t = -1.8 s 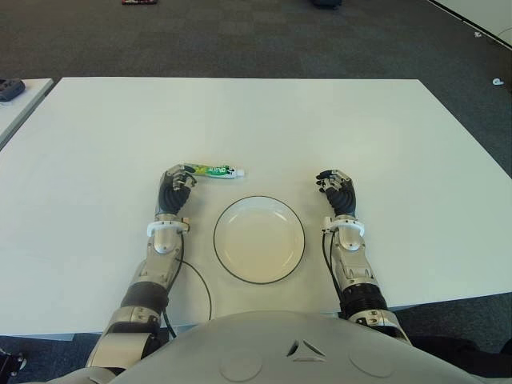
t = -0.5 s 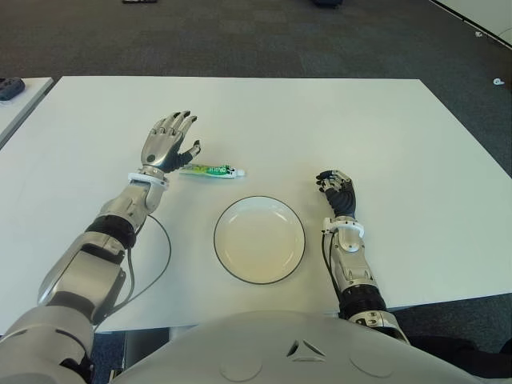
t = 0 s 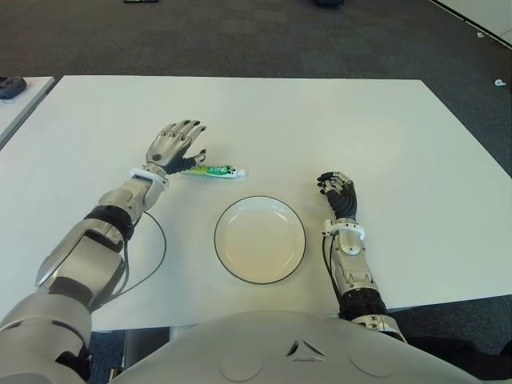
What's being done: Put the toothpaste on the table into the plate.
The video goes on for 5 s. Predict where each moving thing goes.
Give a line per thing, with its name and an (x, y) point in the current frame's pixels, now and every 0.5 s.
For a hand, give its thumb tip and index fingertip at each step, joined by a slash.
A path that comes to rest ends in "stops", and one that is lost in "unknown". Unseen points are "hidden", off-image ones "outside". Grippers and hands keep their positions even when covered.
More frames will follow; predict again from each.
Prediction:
green and white toothpaste tube: (212, 171) (212, 171) (212, 171) (213, 172) (214, 172) (214, 169) (213, 169) (211, 168) (209, 168) (200, 159) (203, 149)
left robot hand: (204, 150)/(205, 128) (209, 175)/(215, 151) (213, 182)/(220, 164) (214, 182)/(222, 165) (214, 180)/(223, 165) (212, 175)/(220, 164) (210, 173)/(218, 163) (208, 173)/(216, 163) (206, 173)/(214, 163) (198, 165)/(205, 155) (199, 155)/(208, 145)

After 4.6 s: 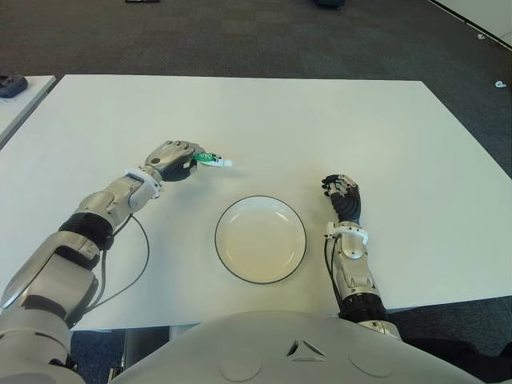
green and white toothpaste tube: (198, 158) (204, 147) (209, 136) (222, 151) (239, 184) (256, 216) (263, 230) stops
left robot hand: (196, 163)/(203, 154) (200, 153)/(210, 143) (205, 143)/(216, 132) (216, 157)/(229, 147) (232, 187)/(247, 179) (249, 217)/(264, 212) (254, 230)/(271, 224) (253, 230)/(270, 222) (251, 231)/(272, 219) (250, 235)/(281, 208) (245, 234)/(282, 196)

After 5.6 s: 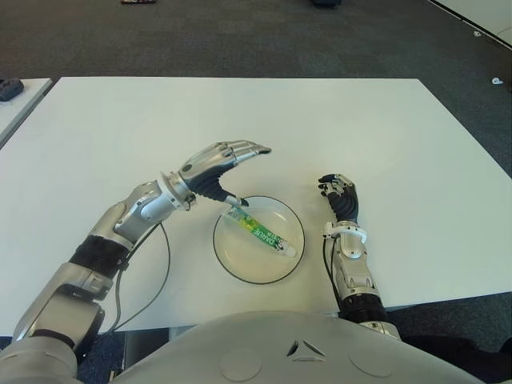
left robot hand: (248, 205)/(271, 150) (237, 176)/(232, 126) (206, 147)/(198, 123) (198, 152)/(194, 131) (190, 157)/(191, 139) (187, 162)/(190, 147) (189, 167)/(193, 154) (193, 172)/(196, 161) (191, 173)/(194, 162) (187, 172)/(190, 162) (185, 171)/(188, 162)

